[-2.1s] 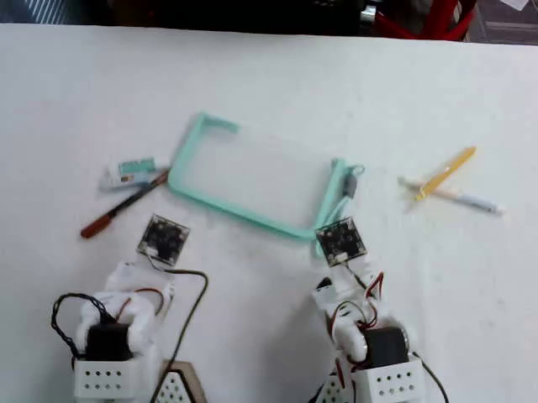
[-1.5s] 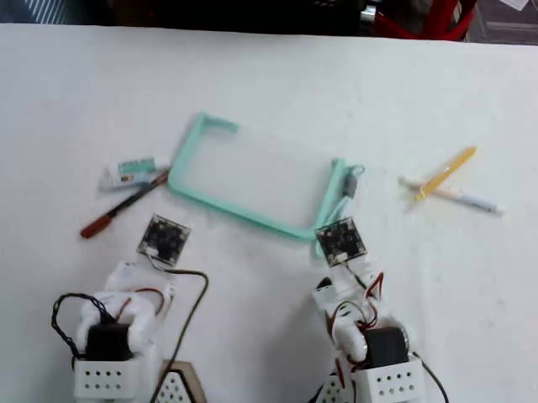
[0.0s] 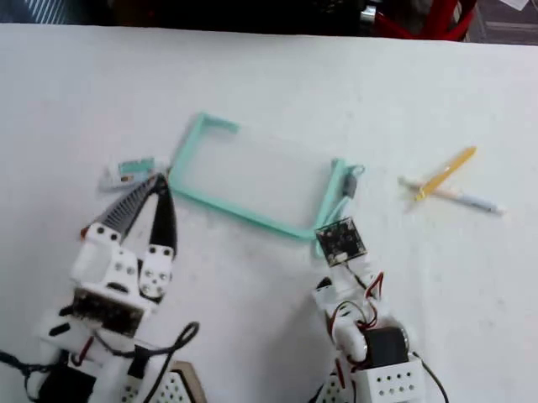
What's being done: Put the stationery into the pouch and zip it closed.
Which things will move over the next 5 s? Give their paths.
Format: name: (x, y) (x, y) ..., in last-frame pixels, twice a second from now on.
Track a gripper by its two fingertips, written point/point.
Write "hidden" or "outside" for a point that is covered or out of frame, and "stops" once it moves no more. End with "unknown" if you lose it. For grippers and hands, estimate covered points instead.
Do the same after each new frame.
clear pouch with teal zipper: (258, 177) (258, 177) (258, 177) (258, 177) (258, 177) (258, 177) (257, 177) (252, 177) (255, 177) (321, 139) (326, 154)
left gripper: (157, 175)/(163, 175) (181, 177)/(189, 181) (203, 183)/(218, 194) (224, 195)/(251, 217) (233, 200)/(264, 227) (233, 200)/(264, 227) (233, 200)/(265, 227) (233, 198)/(270, 227) (233, 198)/(271, 227) (227, 187)/(272, 218) (193, 156)/(243, 184)
right gripper: (335, 260)/(340, 259) (337, 245)/(346, 242) (342, 227)/(356, 223) (349, 206)/(374, 199) (348, 191)/(379, 184) (342, 179)/(376, 177) (337, 178)/(370, 177) (334, 179)/(354, 178) (346, 174)/(356, 175) (383, 94)/(394, 93) (335, 86)/(346, 82)

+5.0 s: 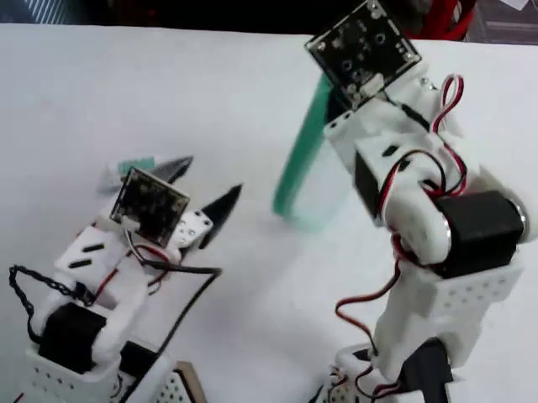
clear pouch with teal zipper: (326, 154) (284, 163) (247, 190) (234, 199) (218, 218) (227, 206) (233, 194) (241, 188) (248, 183) (250, 177) (269, 167)
left gripper: (193, 156)/(243, 184) (161, 180)/(215, 203) (165, 162)/(221, 183) (182, 164)/(234, 190) (186, 181)/(233, 204) (192, 178)/(235, 196) (208, 188)/(233, 193) (212, 189)/(236, 196) (216, 191)/(240, 200) (224, 173)/(249, 181) (240, 177)/(278, 189)
right gripper: (335, 86)/(346, 82) (312, 96)/(324, 91) (239, 141)/(250, 134) (214, 178)/(224, 170) (212, 205)/(220, 195) (237, 175)/(246, 166) (249, 165)/(258, 157) (272, 149)/(281, 141) (295, 132)/(304, 125) (305, 122)/(315, 116) (307, 105)/(319, 101)

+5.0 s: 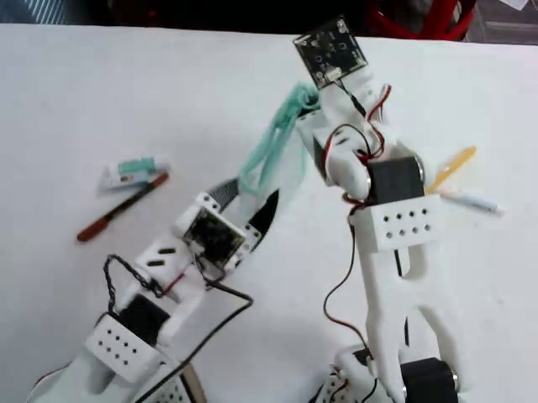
yellow pen: (446, 174) (446, 174) (446, 174) (446, 174) (446, 174) (444, 168) (440, 153) (377, 124) (314, 96) (250, 67) (267, 86)
left gripper: (240, 177)/(278, 189) (228, 174)/(258, 178) (227, 173)/(255, 175) (228, 173)/(256, 175) (228, 173)/(256, 175) (228, 173)/(256, 175) (228, 173)/(256, 175) (228, 173)/(257, 176) (229, 173)/(258, 177) (230, 173)/(260, 178) (229, 172)/(263, 178)
right gripper: (307, 105)/(319, 101) (298, 115)/(310, 110) (314, 136)/(377, 106) (377, 152)/(443, 130) (434, 151)/(478, 161) (435, 153)/(460, 165) (440, 139)/(449, 144) (371, 112)/(384, 112) (303, 85)/(319, 81) (235, 58)/(255, 50) (256, 67)/(275, 62)

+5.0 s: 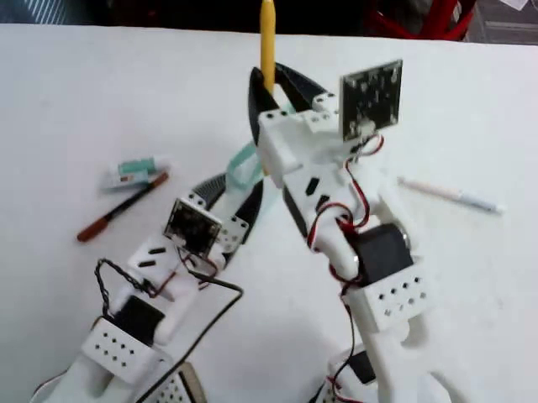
yellow pen: (267, 86) (266, 74) (252, 68) (261, 86) hidden hidden hidden hidden hidden hidden hidden
right gripper: (256, 67)/(275, 62) (253, 58)/(273, 54) (239, 52)/(258, 48) (249, 74)/(269, 71) (251, 110)/(289, 97) (239, 144)/(302, 112) (408, 97)/(476, 103) (421, 181)/(459, 157) (425, 189)/(458, 165) (430, 196)/(456, 174) (433, 200)/(456, 180)

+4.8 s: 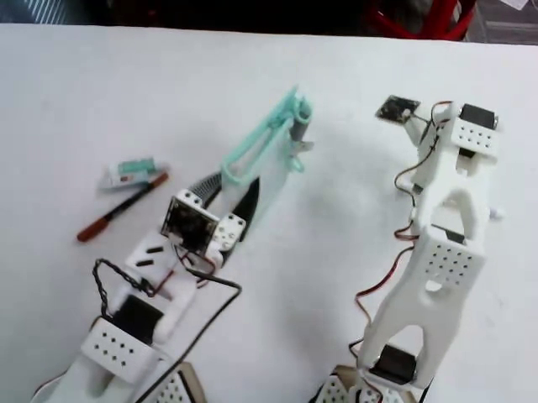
white pastel pen: (450, 198) (452, 197) (454, 202) (454, 210) (423, 137) (359, 81) (252, 91) (247, 117) hidden hidden hidden
right gripper: (432, 201)/(456, 179) (434, 199)/(456, 181) (432, 205)/(447, 191) (435, 205)/(442, 196) (407, 120)/(423, 117) (344, 57)/(369, 54) (229, 65)/(254, 56) (225, 88)/(248, 78) (246, 106)/(268, 95) (262, 110)/(280, 101) (278, 113)/(292, 108)

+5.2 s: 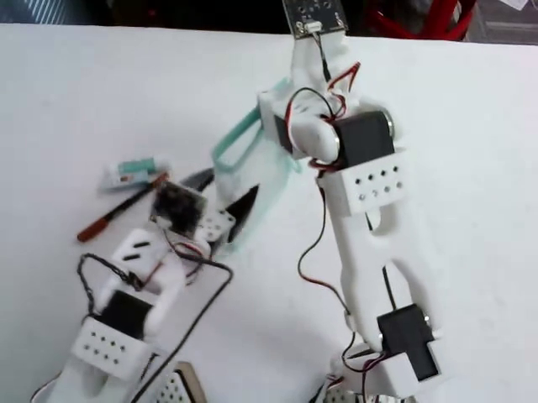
teal and white glue stick: (140, 166) (140, 166) (140, 166) (140, 166) (140, 164) (140, 162) (138, 157) (136, 151) (120, 66) (147, 46) (186, 74)
white and blue eraser: (124, 181) hidden (124, 181) (124, 182) (124, 187) (124, 191) (124, 192) (123, 193) (123, 193) (123, 193) hidden
left gripper: (215, 168)/(259, 184) (119, 170)/(173, 198) (78, 162)/(119, 197) (96, 142)/(120, 171) (114, 145)/(130, 174) (131, 149)/(139, 178) (131, 147)/(137, 168) (130, 144)/(134, 159) (109, 63)/(130, 73) (132, 53)/(169, 56) (171, 87)/(211, 93)
right gripper: (285, 115)/(297, 110) (284, 114)/(295, 109) (289, 118)/(301, 113) (289, 119)/(301, 114) (290, 119)/(302, 114) (291, 120)/(303, 115) (296, 119)/(308, 114) (302, 118)/(314, 113) (298, 119)/(310, 114) stops

